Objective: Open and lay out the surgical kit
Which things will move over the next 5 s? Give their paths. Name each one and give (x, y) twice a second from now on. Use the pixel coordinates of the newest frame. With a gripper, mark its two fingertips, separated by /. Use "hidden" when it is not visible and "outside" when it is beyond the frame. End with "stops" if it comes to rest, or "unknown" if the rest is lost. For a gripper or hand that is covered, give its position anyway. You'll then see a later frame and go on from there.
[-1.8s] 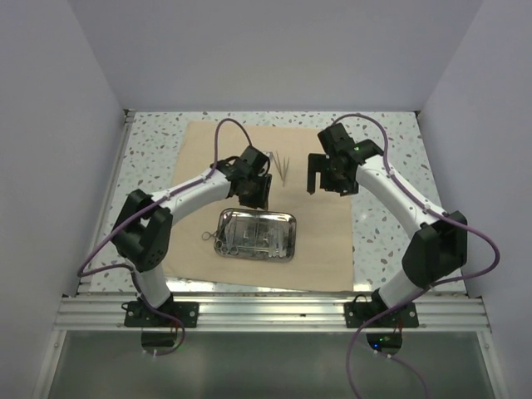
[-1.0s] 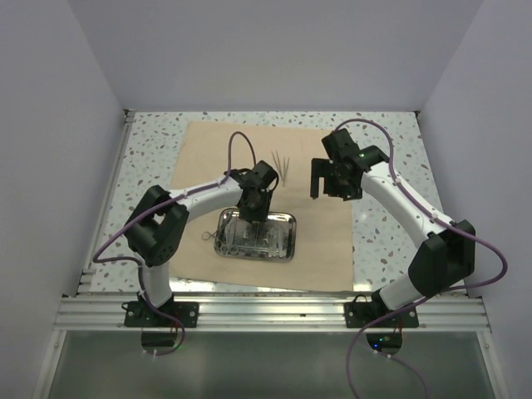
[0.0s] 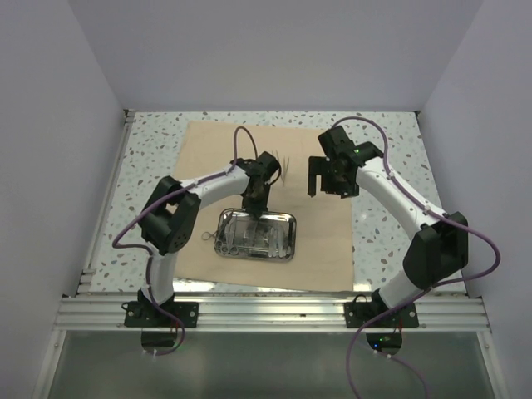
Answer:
steel tweezers: (254, 233) (269, 191) (268, 172) (269, 165) hidden (269, 165) (269, 165) (269, 165) hidden (269, 165) (269, 165)
steel scalpel handle: (271, 239) (271, 239) (271, 239) (271, 239) (271, 239) (271, 239) (271, 239) (269, 239) (271, 224) (248, 170) (248, 161)
robot's left gripper: (259, 218)/(259, 218) (273, 176)/(273, 176) (270, 157)/(270, 157) (271, 146)/(286, 145) (262, 182)/(275, 183) (269, 215)/(277, 216) (272, 219)/(277, 220) (275, 220)/(275, 220) (277, 203)/(277, 203) (252, 151)/(252, 151) (251, 143)/(251, 143)
robot's right gripper: (313, 195)/(341, 196) (313, 194)/(341, 195) (314, 195)/(342, 196) (313, 196)/(341, 197) (312, 196)/(340, 198) (321, 210)/(349, 212) (325, 215)/(354, 217) (325, 216)/(354, 217) (324, 216)/(353, 217) (326, 217)/(355, 218) (327, 220)/(356, 223)

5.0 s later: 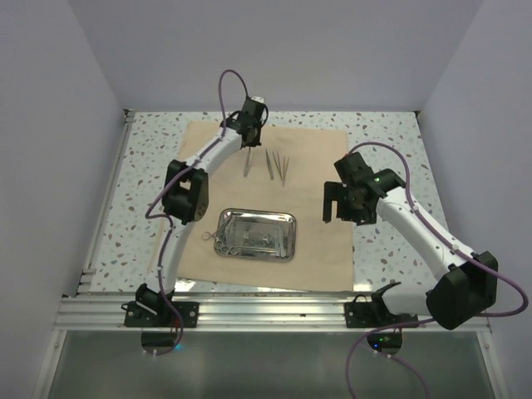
steel scalpel handle: (248, 161) (232, 157) stops
robot's left gripper: (251, 143)/(251, 143) (226, 138)/(242, 140) (237, 159)/(252, 161) (266, 217)/(277, 218) (273, 220)/(281, 221) (280, 219)/(280, 219) (279, 216)/(279, 216) (276, 207)/(276, 207) (272, 216)/(280, 218) (274, 219)/(280, 220) (276, 222)/(278, 222)
robot's right gripper: (327, 220)/(356, 223) (327, 221)/(356, 223) (328, 221)/(357, 224) (334, 223)/(363, 227) (345, 233)/(375, 237) stops

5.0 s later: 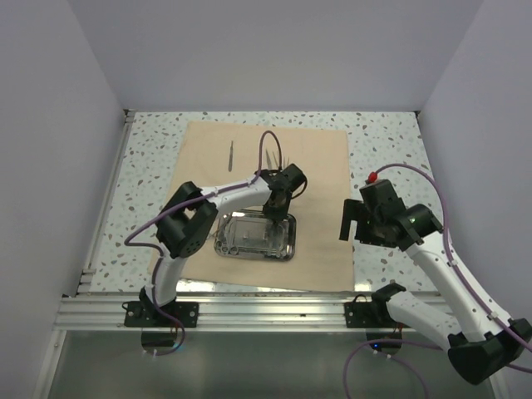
steel scalpel handle: (274, 237) (266, 234) (262, 226) (262, 226) (261, 227) (258, 229) (255, 231) (246, 187) (229, 157) stops
steel scalpel handle: (277, 237) (269, 234) (267, 226) (267, 226) (267, 227) (275, 228) stops
robot's left gripper: (276, 222)/(278, 222) (275, 217)/(275, 217) (267, 188)/(267, 188) (256, 209)/(265, 212) (261, 213)/(268, 215) (259, 219)/(264, 220) (264, 218)/(264, 218) (251, 180)/(251, 180) (231, 148)/(231, 148) (224, 142)/(240, 142) (264, 193)/(280, 194)
robot's right gripper: (341, 235)/(372, 240) (341, 235)/(371, 240) (336, 232)/(366, 236) (334, 228)/(364, 232) (334, 227)/(364, 231) (333, 226)/(363, 230) (332, 222)/(362, 226) (329, 220)/(359, 223) (328, 218)/(358, 221) stops

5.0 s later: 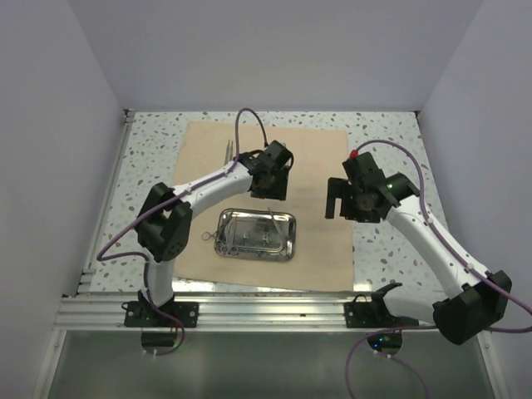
steel scalpel handle: (275, 224) (277, 227) (278, 229) (273, 230) (248, 189) (228, 158) stops
robot's left gripper: (265, 197)/(281, 198) (270, 220)/(285, 220) (269, 220)/(281, 220) (275, 218)/(275, 218) (252, 184)/(252, 184) (228, 148)/(229, 148) (218, 148)/(235, 150) (209, 200)/(226, 201) (212, 223)/(226, 225) (216, 228)/(220, 229) (219, 227)/(219, 227)
robot's right gripper: (328, 216)/(358, 219) (332, 219)/(362, 221) (336, 224)/(367, 226) (336, 227)/(367, 228) (331, 224)/(361, 227) (325, 217)/(355, 220) (324, 216)/(353, 220) (318, 211)/(346, 215) stops

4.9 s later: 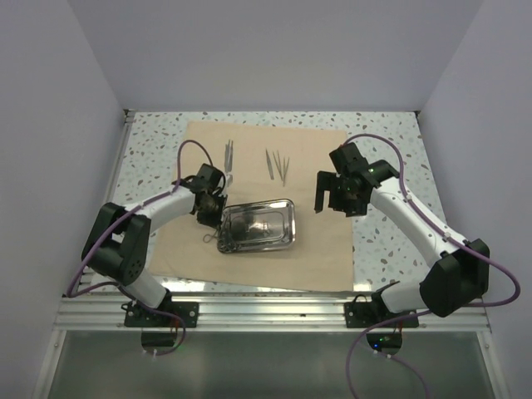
ring-handled steel forceps: (217, 231) (220, 207) (214, 173) (205, 151) stops
steel scissors: (229, 234) (234, 234) (234, 234) (234, 234) (234, 234) (234, 234) (234, 234) (235, 234) (235, 234) (240, 234) (246, 231)
robot's left gripper: (220, 228)/(220, 228) (222, 204)/(222, 204) (212, 168)/(212, 168) (205, 148)/(205, 148) (189, 154)/(207, 156) (221, 194)/(234, 195) (240, 234)/(250, 235) (235, 239)/(244, 239) (232, 235)/(242, 235) (241, 227)/(249, 227) (249, 214)/(254, 214)
robot's right gripper: (317, 210)/(346, 214) (317, 210)/(345, 213) (318, 212)/(346, 215) (321, 216)/(349, 218) (317, 213)/(345, 215) (319, 219)/(347, 221) (322, 224)/(350, 226) (324, 228)/(352, 230) (325, 230)/(353, 231) (322, 226)/(351, 228) (321, 222)/(350, 223)

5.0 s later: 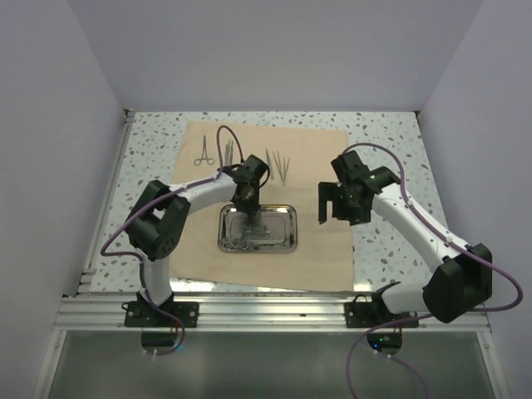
steel scissors: (246, 231) (249, 230) (241, 221) (237, 208) (237, 208) (236, 208) (228, 197) (209, 163) (202, 153) stops
robot's left gripper: (249, 213)/(254, 213) (254, 212)/(254, 212) (242, 199)/(242, 199) (230, 186)/(244, 188) (228, 193)/(240, 194) (232, 201)/(242, 202) (237, 196)/(237, 196) (205, 144)/(205, 144) (193, 144)/(211, 144) (198, 164)/(211, 164) (223, 221)/(233, 221)

